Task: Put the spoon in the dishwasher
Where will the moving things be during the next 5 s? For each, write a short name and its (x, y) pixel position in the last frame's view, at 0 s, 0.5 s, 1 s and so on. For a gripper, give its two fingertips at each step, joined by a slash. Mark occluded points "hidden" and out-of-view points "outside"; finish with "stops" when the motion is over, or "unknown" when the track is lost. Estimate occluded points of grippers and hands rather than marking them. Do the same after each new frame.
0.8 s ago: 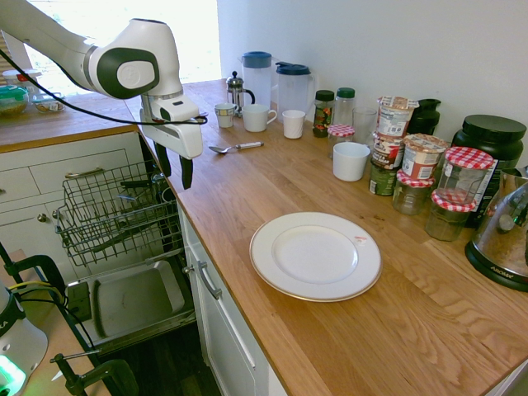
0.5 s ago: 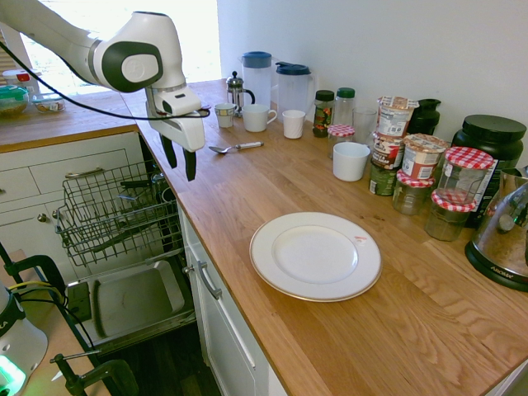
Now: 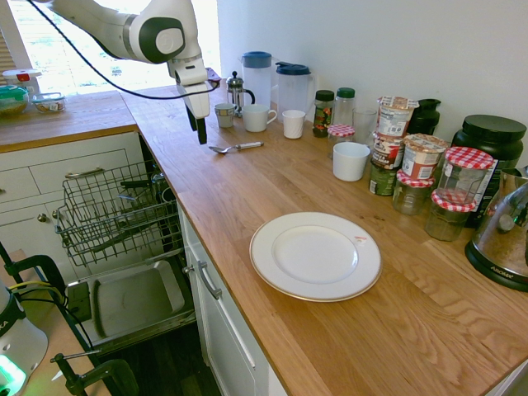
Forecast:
metal spoon with white handle: (235, 148) (235, 148) (235, 148) (235, 148) (235, 148) (231, 146) (213, 137) (195, 129) (165, 134) (125, 151) (104, 174)
gripper: (206, 141)/(199, 129) (225, 135)/(221, 126) (234, 150)/(230, 142) (236, 152)/(232, 143) (236, 153)/(233, 146) (234, 151)/(233, 148) (233, 147)/(233, 146) (210, 126)/(209, 126) (154, 131)/(154, 131) (109, 148)/(109, 148) (101, 177)/(101, 176)

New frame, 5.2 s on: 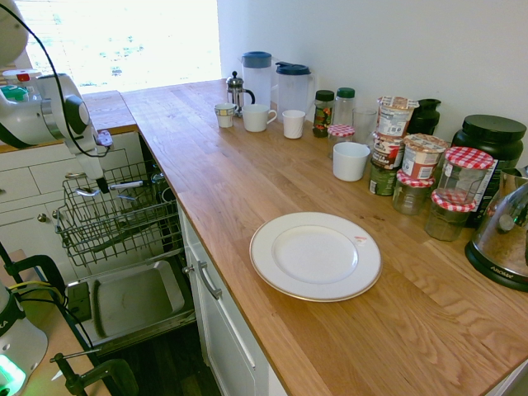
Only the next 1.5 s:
metal spoon with white handle: (108, 188) (116, 211) (118, 224) (120, 233)
gripper: (107, 193)/(107, 193) (116, 217)/(115, 217) (118, 224)/(118, 224) (118, 225)/(117, 221)

